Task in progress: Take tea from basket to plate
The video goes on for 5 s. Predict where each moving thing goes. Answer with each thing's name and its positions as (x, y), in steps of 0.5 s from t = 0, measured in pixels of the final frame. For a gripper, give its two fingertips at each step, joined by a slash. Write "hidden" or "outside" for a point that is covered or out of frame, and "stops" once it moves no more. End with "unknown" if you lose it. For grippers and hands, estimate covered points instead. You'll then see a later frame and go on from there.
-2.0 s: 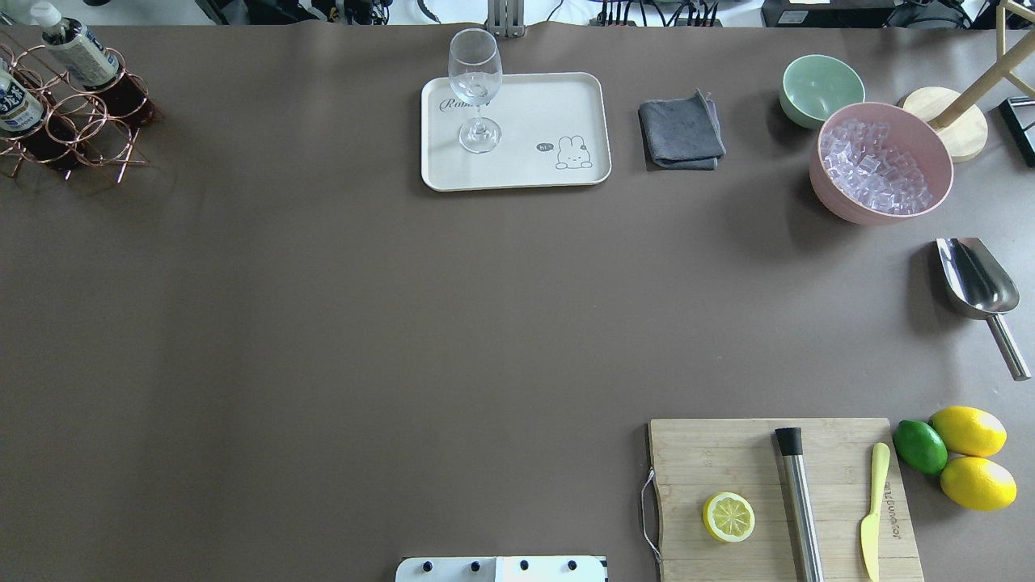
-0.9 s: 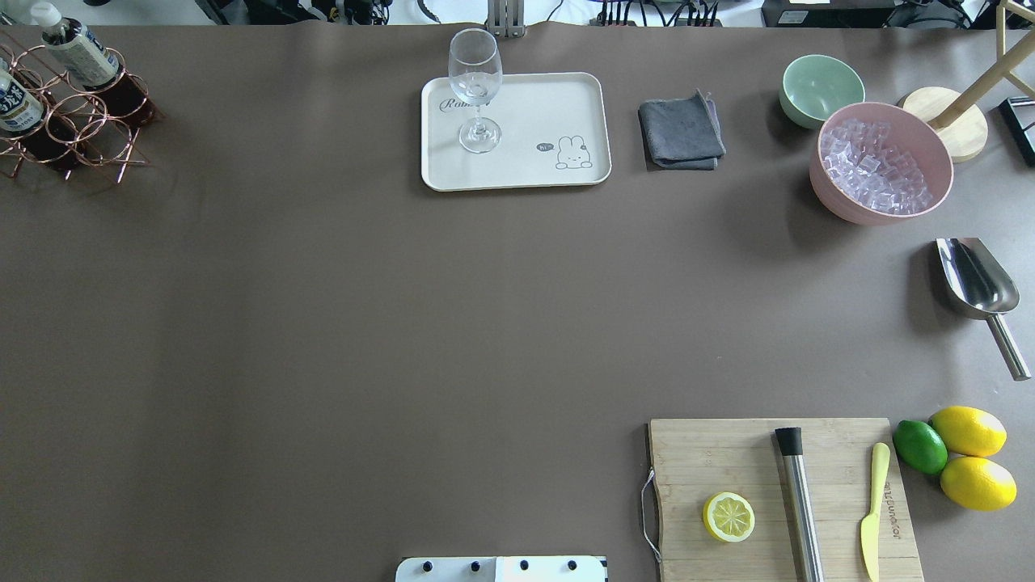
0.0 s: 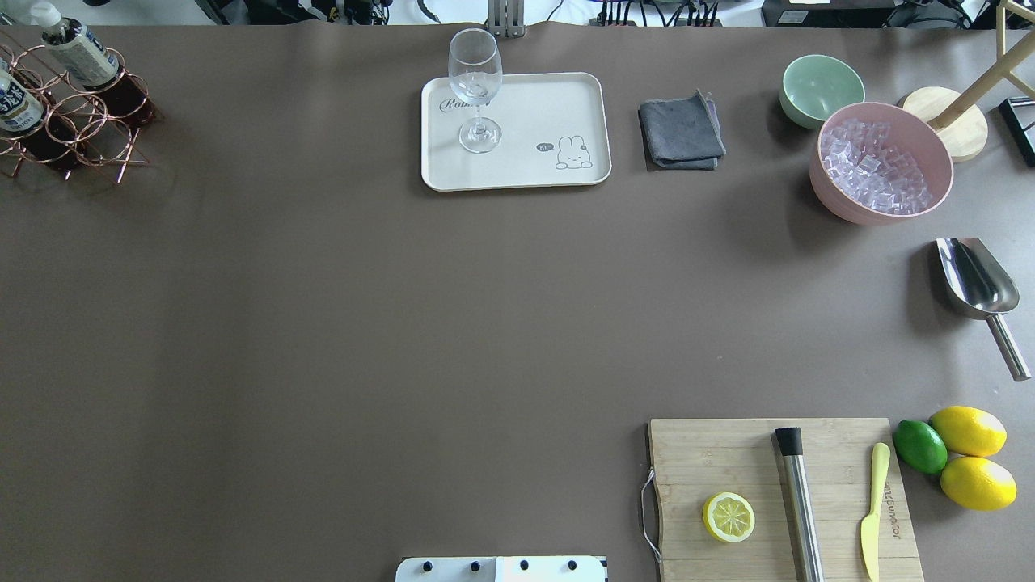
robot's right gripper: outside outside outside (1018, 203)/outside (905, 181)/(952, 161) (787, 145)/(827, 114) (740, 130)/(769, 87) (732, 107)/(757, 56) (731, 101)/(754, 48) (712, 153)/(727, 100) (712, 210)/(715, 153)

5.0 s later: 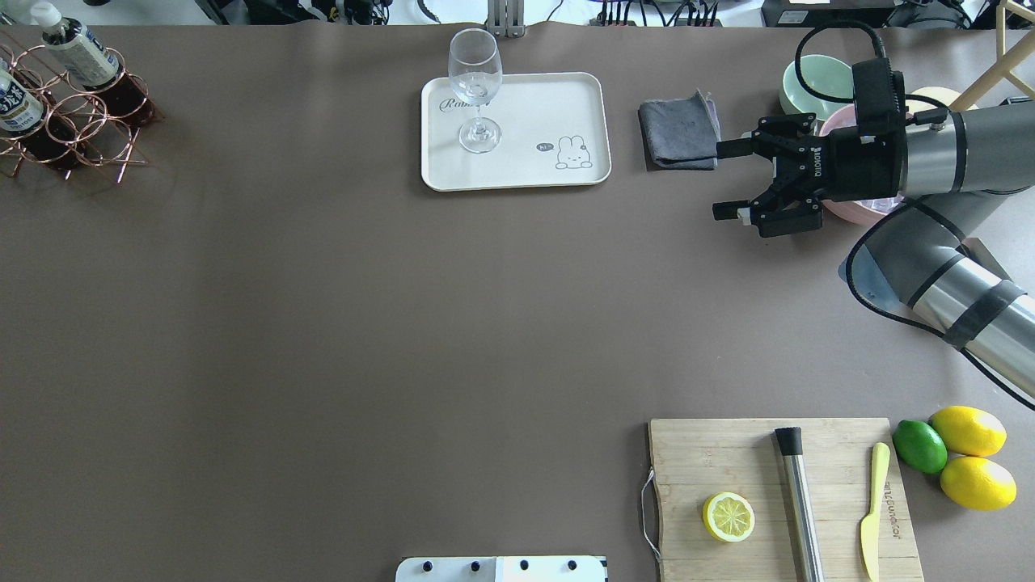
copper wire basket: (52, 107) (51, 107) (48, 106) (45, 121) (114, 192) (219, 268) (363, 298) (458, 309) (488, 328) (498, 334) (501, 336)
tea bottle with white cap: (97, 69) (97, 69) (93, 68) (88, 74) (163, 138) (286, 214) (430, 245) (520, 261) (551, 287) (563, 298) (568, 302)
tea bottle with white cap: (26, 116) (25, 116) (21, 117) (15, 137) (84, 207) (205, 290) (357, 323) (451, 334) (481, 354) (490, 365) (493, 369)
tea bottle with white cap: hidden hidden hidden hidden (50, 140) (140, 222) (284, 257) (383, 269) (415, 289) (426, 295) (430, 297)
robot's left gripper: outside outside outside outside outside (117, 177)/(117, 156) (325, 224)/(324, 204) (446, 256)/(445, 237) (478, 271)/(478, 252) (496, 283)/(495, 265) (500, 290)/(500, 271)
robot's right gripper: (712, 209)/(716, 152) (704, 222)/(706, 165) (695, 225)/(697, 168) (693, 226)/(694, 168) (693, 226)/(694, 169) (693, 226)/(694, 169) (692, 226)/(693, 169) (684, 237)/(684, 179) (672, 244)/(671, 183) (661, 245)/(660, 182) (623, 251)/(624, 187)

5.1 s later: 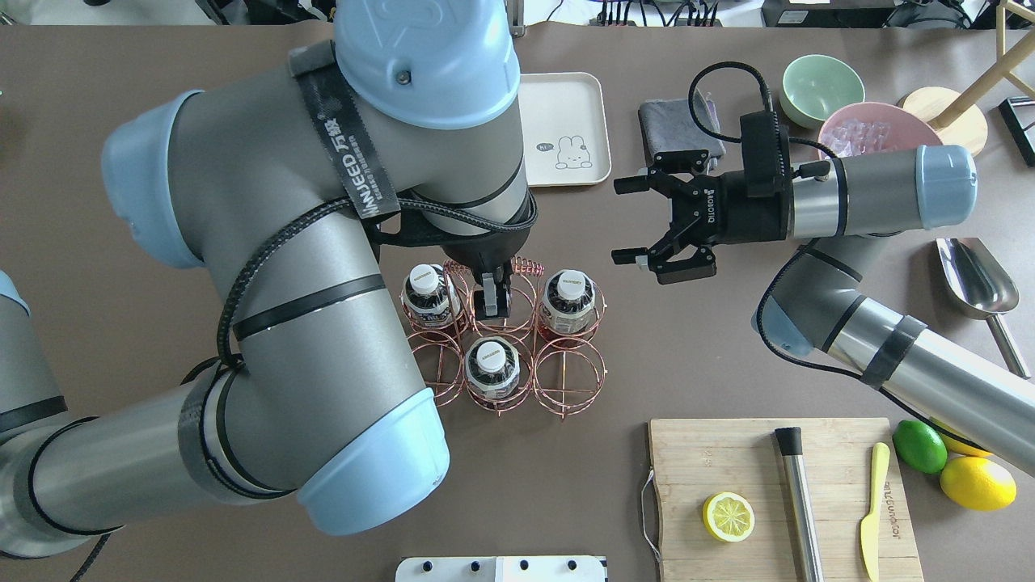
tea bottle with white cap: (568, 302) (568, 298) (568, 297) (569, 297) (569, 297) (568, 294) (572, 273) (575, 251) (592, 211) (624, 150) (657, 65)
robot's right gripper: (610, 255)/(612, 190) (572, 282)/(574, 213) (565, 314)/(567, 243) (562, 329)/(564, 256) (560, 334)/(562, 262) (559, 318)/(561, 262) (560, 290)/(561, 263) (574, 250)/(577, 222) (592, 176)/(597, 148) (627, 105)/(635, 77) (667, 5)/outside

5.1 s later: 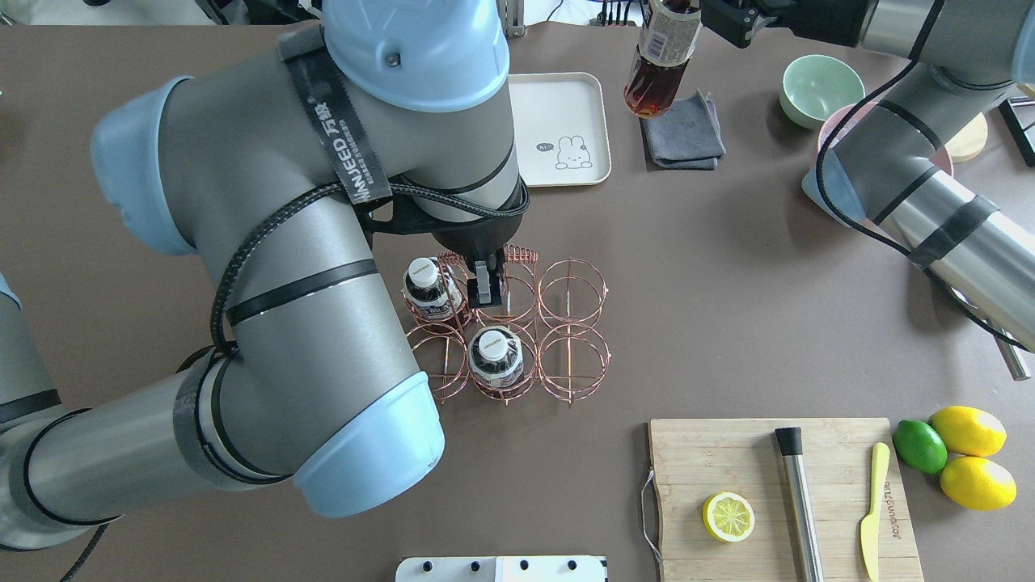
copper wire basket: (506, 327) (512, 310) (467, 289) (417, 267) (309, 205) (230, 166) (155, 129) (117, 108) (99, 103) stops
tea bottle with white cap: (665, 44) (641, 42) (612, 62) (582, 84) (566, 100) stops
tea bottle with white cap: (496, 357) (504, 342) (455, 320) (402, 298) (292, 234) (208, 192) (129, 153) (91, 127) (70, 119) (71, 118) (85, 114)
tea bottle with white cap: (432, 289) (438, 277) (395, 254) (347, 230) (233, 166) (156, 124) (84, 84) (49, 68) (35, 63) (35, 62) (43, 55)
robot's left gripper: (493, 279)/(492, 260) (483, 262)/(482, 243) (440, 240)/(440, 221) (371, 210)/(373, 191) (227, 122)/(229, 104) (85, 71)/(90, 55) (30, 29)/(34, 14) outside outside outside outside
robot's right gripper: outside outside (595, 9)/outside (575, 33)/(593, 21) (561, 54)/(579, 41) (551, 57)/(581, 35) (561, 46)/(607, 9) (634, 18)/outside (720, 31)/(761, 7) (772, 72)/(820, 61) (858, 161)/(915, 159)

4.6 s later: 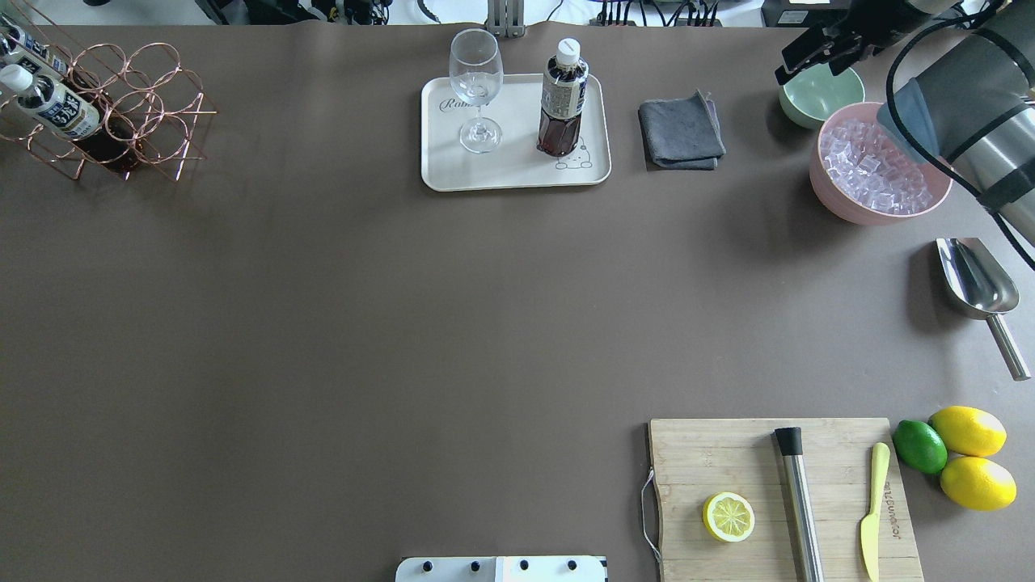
robot's right gripper: (780, 80)/(829, 71) (874, 175)/(932, 173) (980, 230)/outside outside outside outside stops

